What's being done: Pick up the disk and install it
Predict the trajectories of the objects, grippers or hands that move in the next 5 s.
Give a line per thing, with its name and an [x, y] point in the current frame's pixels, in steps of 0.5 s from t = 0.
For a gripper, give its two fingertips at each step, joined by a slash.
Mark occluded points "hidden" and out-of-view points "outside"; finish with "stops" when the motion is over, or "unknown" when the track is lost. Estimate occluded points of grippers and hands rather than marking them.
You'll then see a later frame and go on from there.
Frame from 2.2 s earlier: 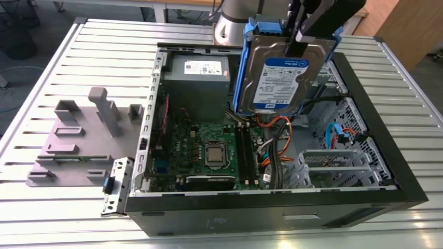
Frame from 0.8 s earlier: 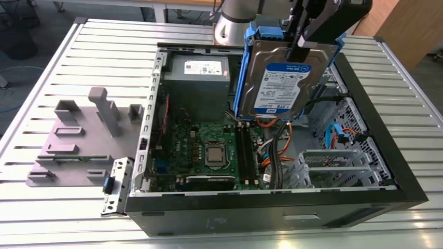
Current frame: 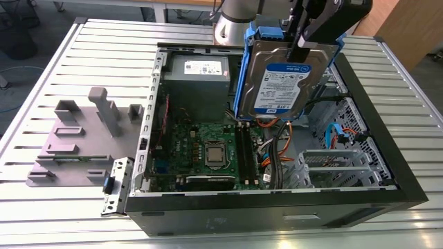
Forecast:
hard drive in blue caddy: [284, 73] [285, 76] [286, 80] [287, 83] [288, 87] [289, 91] [291, 97] [293, 103] [295, 109] [296, 113] [296, 116]
black two-finger gripper: [296, 62]/[291, 48] [297, 65]/[292, 50] [298, 68]/[293, 53] [299, 72]/[295, 57] [301, 76]/[296, 61] [302, 81]/[297, 66] [305, 87]/[300, 72] [307, 95]/[302, 79] [310, 102]/[304, 86] [312, 106]/[306, 90] [313, 109]/[307, 93]

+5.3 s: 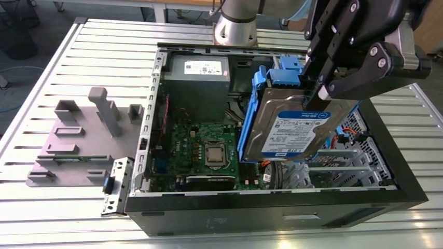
hard drive in blue caddy: [296, 117] [298, 117] [299, 117] [305, 117] [311, 117] [317, 117] [324, 118] [332, 119] [339, 120] [345, 121] [348, 121]
black two-finger gripper: [314, 111]/[307, 94] [316, 111]/[310, 94] [319, 111]/[312, 95] [325, 111]/[319, 95] [333, 111]/[326, 96] [340, 112]/[333, 96] [348, 113]/[340, 97] [356, 113]/[348, 98] [364, 114]/[355, 99] [371, 115]/[361, 100] [375, 116]/[365, 101]

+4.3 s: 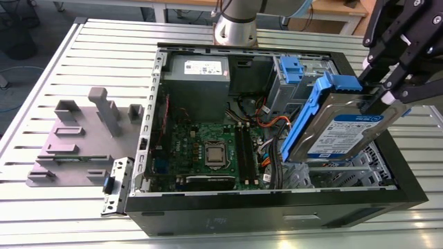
hard drive in blue caddy: [343, 120] [347, 121] [351, 122] [354, 123] [357, 123] [359, 123] [362, 124] [367, 125] stops
black two-finger gripper: [369, 115]/[360, 100] [373, 116]/[364, 101] [377, 117]/[368, 101] [382, 118]/[371, 102] [385, 118]/[374, 103] [387, 119]/[377, 103] [391, 119]/[380, 104] [396, 121]/[386, 105] [399, 122]/[389, 107] [398, 123]/[388, 108] [395, 123]/[385, 108]

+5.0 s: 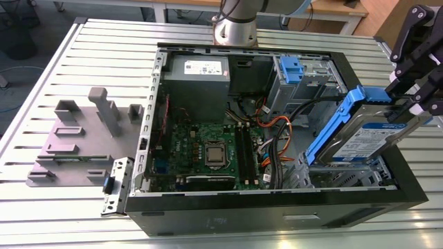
hard drive in blue caddy: [368, 127] [366, 127] [365, 127] [364, 127] [363, 128] [362, 130] [362, 131] [361, 132] [358, 134] [354, 137] [351, 140]
black two-finger gripper: [395, 123]/[385, 108] [393, 123]/[382, 108] [392, 122]/[381, 108] [391, 122]/[381, 109] [390, 124]/[380, 110] [389, 125]/[378, 111] [388, 126]/[377, 112] [386, 127]/[376, 113] [382, 130]/[372, 117] [377, 134]/[367, 121] [373, 138]/[363, 125]

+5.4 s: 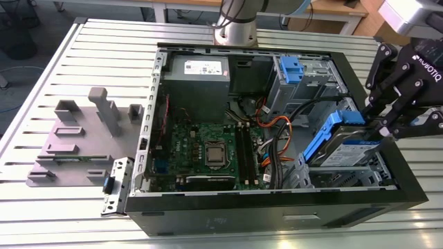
hard drive in blue caddy: [349, 142] [347, 145] [344, 147] [342, 148] [341, 150] [339, 152] [337, 155] [335, 157] [334, 158] [333, 160] [330, 165]
black two-finger gripper: [370, 140]/[361, 128] [366, 143]/[357, 131] [362, 147]/[354, 134] [359, 150]/[351, 137] [356, 152]/[347, 140] [353, 155]/[345, 143] [350, 158]/[342, 145] [347, 161]/[340, 148] [345, 162]/[338, 150] [345, 164]/[337, 148] [345, 166]/[335, 142]

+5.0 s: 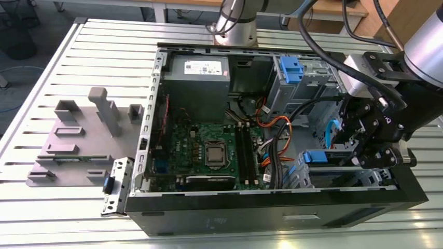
black two-finger gripper: [345, 166]/[335, 142] [345, 166]/[335, 142] [345, 166]/[335, 142] [346, 164]/[337, 141] [348, 163]/[338, 139] [349, 162]/[339, 138] [350, 161]/[339, 137] [351, 160]/[340, 136] stops

